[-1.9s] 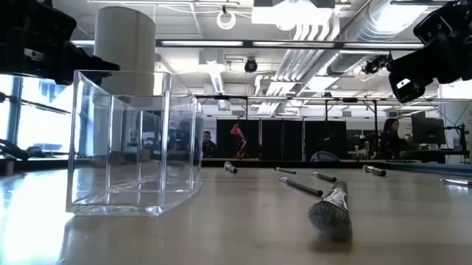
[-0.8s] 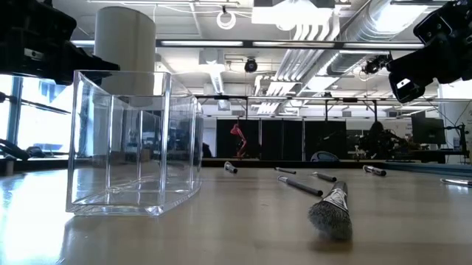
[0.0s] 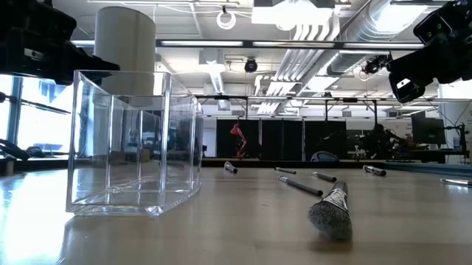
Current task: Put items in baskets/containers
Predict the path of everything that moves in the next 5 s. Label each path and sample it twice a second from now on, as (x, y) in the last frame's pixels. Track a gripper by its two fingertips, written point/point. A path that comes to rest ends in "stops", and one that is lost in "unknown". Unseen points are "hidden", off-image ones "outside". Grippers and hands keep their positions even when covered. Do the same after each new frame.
robot's left gripper: (117, 69)/(117, 69) (128, 75)/(128, 75) (130, 53)/(130, 53) (173, 45)/(173, 45) (231, 47)/(232, 47) (253, 90)/(264, 85) (229, 133)/(242, 130) (225, 150)/(238, 147) (223, 152)/(236, 149) (219, 154)/(234, 150) (221, 169)/(237, 164)

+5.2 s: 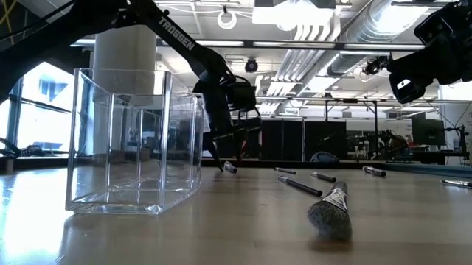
black makeup brush with angled bristles: (231, 168) (226, 168) (230, 169) (234, 170) (229, 146) (206, 95) (197, 59) (190, 51) (189, 83) (181, 135) (181, 135)
robot's left gripper: (220, 170)/(236, 167) (220, 173)/(228, 171) (217, 175)/(221, 174) (219, 172)/(222, 172) (213, 145)/(215, 146) (200, 98)/(202, 97) (199, 51)/(200, 48) (180, 67)/(179, 64) (182, 101)/(180, 97) (184, 100)/(181, 94) (212, 57)/(213, 49)
robot's right gripper: (390, 67)/(389, 67) (390, 67)/(389, 67) (390, 67)/(389, 67) (390, 67)/(389, 67) (390, 67)/(389, 68) (389, 69)/(389, 69) (388, 73)/(388, 73) (387, 78)/(387, 79) stops

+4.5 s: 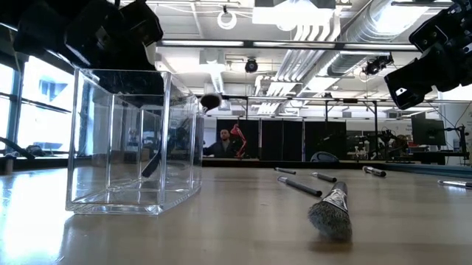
thin black makeup brush: (463, 183) (463, 183) (463, 183) (463, 183) (463, 183) (463, 183) (463, 183) (463, 183) (452, 172) (403, 148) (332, 145)
robot's left gripper: (184, 100)/(181, 94) (212, 57)/(213, 49) (215, 14)/(215, 13) (168, 55)/(168, 55) (123, 74)/(123, 74) (112, 70)/(112, 70) (108, 69)/(108, 69) (108, 69)/(108, 69) (109, 69)/(109, 69) (107, 68)/(107, 68) (110, 64)/(110, 64)
robot's right gripper: (387, 78)/(387, 79) (387, 78)/(387, 79) (387, 78)/(387, 79) (386, 78)/(386, 78) (349, 77)/(349, 77) (385, 115)/(385, 115) (422, 163)/(433, 161) (431, 186)/(440, 186) (435, 177)/(435, 177) (365, 109)/(365, 109) (337, 86)/(337, 86)

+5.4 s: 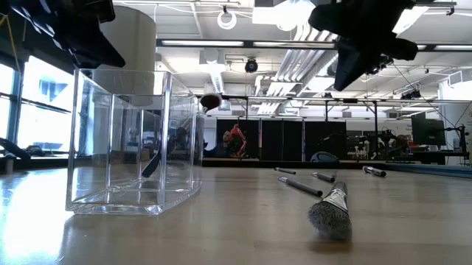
thin black makeup brush: (334, 175) (334, 175) (334, 175) (334, 175) (334, 175) (359, 172) (352, 153) (280, 88) (217, 82) (195, 177) (195, 177)
robot's left gripper: (124, 60)/(124, 60) (124, 65)/(124, 65) (122, 71)/(122, 71) (121, 72)/(121, 72) (116, 77)/(116, 77) (116, 75)/(116, 75) (118, 73)/(118, 73) (120, 70)/(120, 70) (125, 64)/(125, 64) stops
robot's right gripper: (338, 90)/(338, 90) (334, 104)/(340, 104) (319, 141)/(329, 141) (328, 162)/(339, 162) (334, 176)/(342, 175) (327, 177)/(327, 177) (330, 139)/(330, 139) (277, 37)/(277, 37) (234, 17)/(234, 17) (256, 53)/(256, 53) (337, 117)/(337, 117)

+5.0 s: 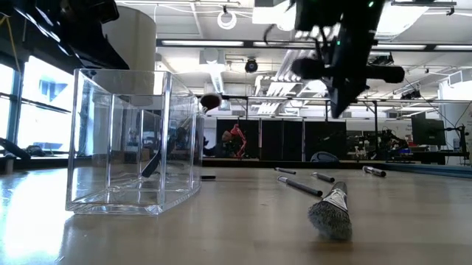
black makeup brush with round bristles: (374, 171) (374, 171) (374, 171) (374, 171) (373, 171) (322, 128) (249, 47) (196, 45) (174, 80) (164, 109) (176, 118)
robot's left gripper: (128, 66)/(128, 66) (134, 69)/(134, 69) (135, 69)/(135, 69) (132, 72)/(132, 72) (132, 73)/(132, 73) (133, 72)/(133, 72) (134, 72)/(134, 72) (131, 71)/(131, 71) (130, 70)/(130, 70) (133, 72)/(133, 67) (139, 72)/(144, 61)
robot's right gripper: (337, 117)/(337, 117) (356, 134)/(367, 132) (360, 157)/(369, 156) (370, 165)/(380, 163) (368, 175)/(371, 175) (329, 127)/(329, 127) (259, 5)/(259, 6) (187, 6)/(187, 6) (173, 38)/(175, 41) outside/(180, 19) (311, 64)/(307, 68)

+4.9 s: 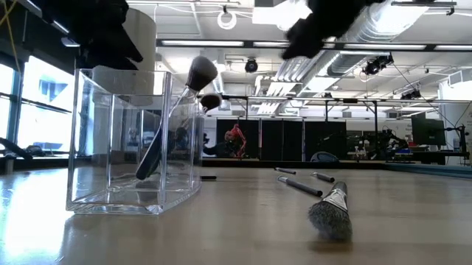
black fan makeup brush: hidden hidden hidden hidden hidden hidden (163, 8) (150, 4) (160, 38) (164, 109) (167, 113)
robot's left gripper: (138, 67)/(141, 56) (67, 107)/(87, 102) outside outside outside (97, 60)/(97, 60) outside outside (199, 10)/(199, 10) (195, 45)/(196, 45) (154, 8)/(157, 5)
robot's right gripper: (289, 50)/(283, 57) (348, 73)/(348, 74) (348, 73)/(348, 74) (347, 73)/(347, 74) (346, 73)/(347, 73) (346, 73)/(347, 74) (346, 73)/(347, 74) (349, 70)/(350, 72) (355, 66)/(357, 69) (359, 60)/(360, 64) (356, 59)/(358, 63)

